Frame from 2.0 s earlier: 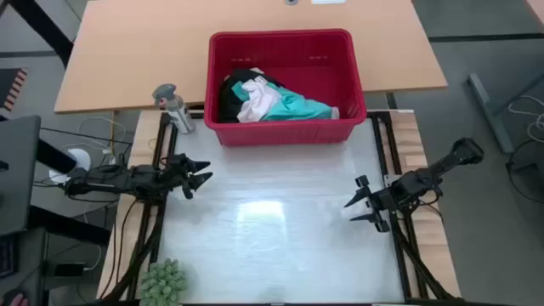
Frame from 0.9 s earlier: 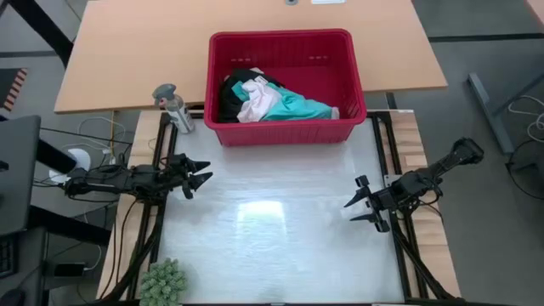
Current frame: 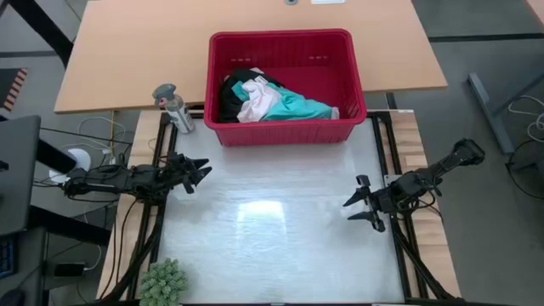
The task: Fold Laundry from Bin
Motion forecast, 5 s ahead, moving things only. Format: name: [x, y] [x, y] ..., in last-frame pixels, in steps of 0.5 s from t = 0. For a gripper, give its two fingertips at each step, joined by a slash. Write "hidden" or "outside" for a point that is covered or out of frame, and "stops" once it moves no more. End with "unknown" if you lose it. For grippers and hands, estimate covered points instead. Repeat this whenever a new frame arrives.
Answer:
robot's left gripper: [209, 161]/[212, 168] [208, 158]/[211, 167] [210, 163]/[212, 172] [205, 157]/[201, 163] [188, 140]/[181, 148] [211, 131]/[214, 143] [184, 110]/[188, 123] [184, 107]/[190, 120] [189, 106]/[199, 115] [192, 104]/[203, 114] [196, 106]/[207, 115]
robot's right gripper: [347, 219]/[343, 207] [347, 217]/[343, 204] [350, 206]/[346, 192] [356, 172]/[354, 161] [384, 143]/[381, 131] [361, 111]/[369, 96] [295, 74]/[302, 66] [253, 69]/[260, 61] [254, 90]/[261, 81] [260, 96]/[263, 91] [267, 64]/[268, 63]

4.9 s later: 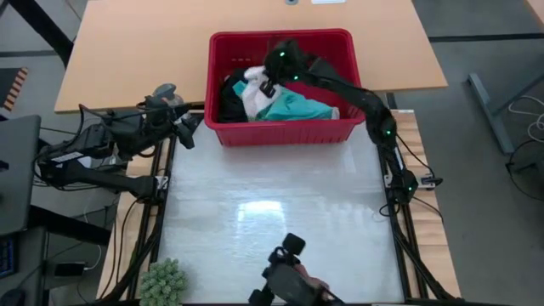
pale pink underwear: [258, 92] [275, 83] [265, 141] [298, 158] [361, 143] [364, 172] [341, 183] [318, 194] [301, 207] [286, 219] [286, 219]
robot's left gripper: [193, 105]/[205, 114] [200, 103]/[212, 111] [205, 106]/[215, 117] [206, 112]/[211, 126] [211, 113]/[215, 125] [218, 113]/[221, 127] [238, 131]/[238, 143] [240, 139]/[241, 149] [240, 140]/[243, 150] [246, 155]/[249, 165] [252, 170]/[256, 180]
robot's right gripper: [264, 71]/[264, 71] [270, 72]/[270, 72] [263, 120]/[263, 120] [303, 131]/[303, 130] [366, 131]/[366, 130] [377, 143]/[377, 143] [356, 167]/[356, 167] [321, 184]/[321, 184] [290, 191]/[289, 190] [301, 206]/[302, 204] [295, 203]/[296, 194]

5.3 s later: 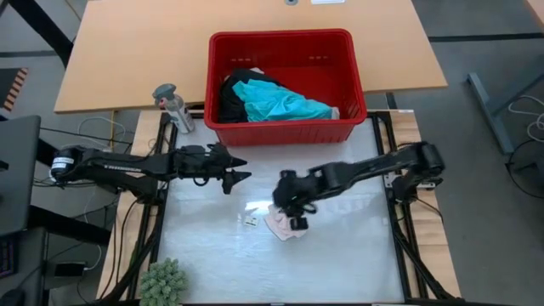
robot's left gripper: [247, 163]/[251, 174] [231, 159]/[234, 170] stops
robot's right gripper: [278, 212]/[277, 202] [273, 226]/[271, 217] [275, 223]/[273, 214] [279, 218]/[279, 215] [272, 220]/[271, 210] [276, 223]/[275, 210] [274, 217]/[274, 215] [272, 226]/[270, 215] [275, 219]/[273, 209] [274, 208]/[274, 208] [287, 187]/[287, 187]

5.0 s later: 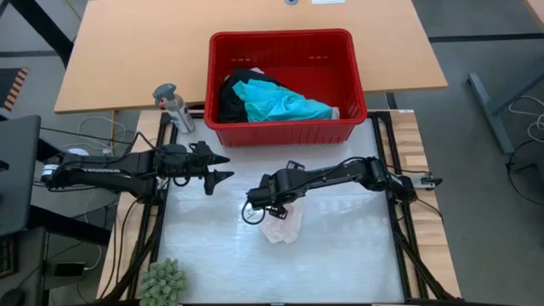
pale pink underwear: [281, 219] [284, 220] [295, 215] [306, 209] [314, 205] [314, 205] [312, 205] [313, 205] [316, 206] stops
robot's left gripper: [230, 161]/[234, 173] [248, 188]/[249, 202] [254, 193]/[254, 207] [265, 192]/[264, 206] [296, 195]/[295, 209] [303, 193]/[303, 200] [292, 194]/[292, 195] [287, 192]/[287, 193] [283, 194]/[283, 195] [281, 194]/[281, 194] [279, 194]/[279, 194]
robot's right gripper: [289, 187]/[289, 187] [293, 193]/[293, 193] [311, 173]/[312, 172] [315, 182]/[315, 182] [321, 184]/[321, 184] [318, 188]/[318, 187] [320, 189]/[320, 189] [341, 191]/[342, 191] [355, 206]/[360, 204] [315, 200]/[323, 190] [312, 198]/[317, 186]

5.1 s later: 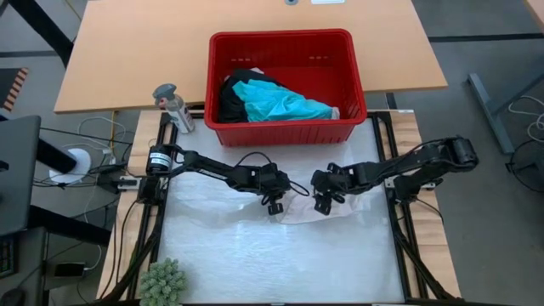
pale pink underwear: [320, 205] [320, 205] [320, 205] [318, 208] [317, 212] [316, 215] stops
robot's right gripper: [312, 197]/[316, 185] [309, 195]/[312, 185] [310, 195]/[310, 195] [312, 220]/[312, 220] [322, 242]/[323, 238] [315, 243]/[318, 235] [311, 247]/[313, 242] [324, 231]/[328, 226] [354, 215]/[360, 214] [353, 205]/[366, 205] [349, 202]/[361, 202]

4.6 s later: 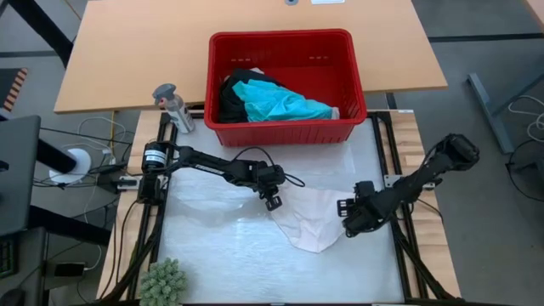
pale pink underwear: [314, 215] [313, 215] [312, 215] [310, 215] [308, 214] [306, 214] [304, 213] [296, 212] [291, 212] stops
robot's left gripper: [274, 191]/[274, 192] [274, 191]/[274, 192] [274, 191]/[275, 192] [275, 191]/[275, 192] [275, 191]/[275, 192] [275, 192]/[275, 192] [272, 190]/[272, 191] [263, 184]/[263, 184] [256, 183]/[260, 190] [303, 197]/[303, 203] [304, 196]/[306, 199]
robot's right gripper: [351, 204]/[364, 203] [347, 204]/[358, 203] [351, 206]/[351, 206] [346, 205]/[346, 205] [329, 201]/[329, 201] [320, 197]/[321, 197] [324, 197]/[325, 197] stops

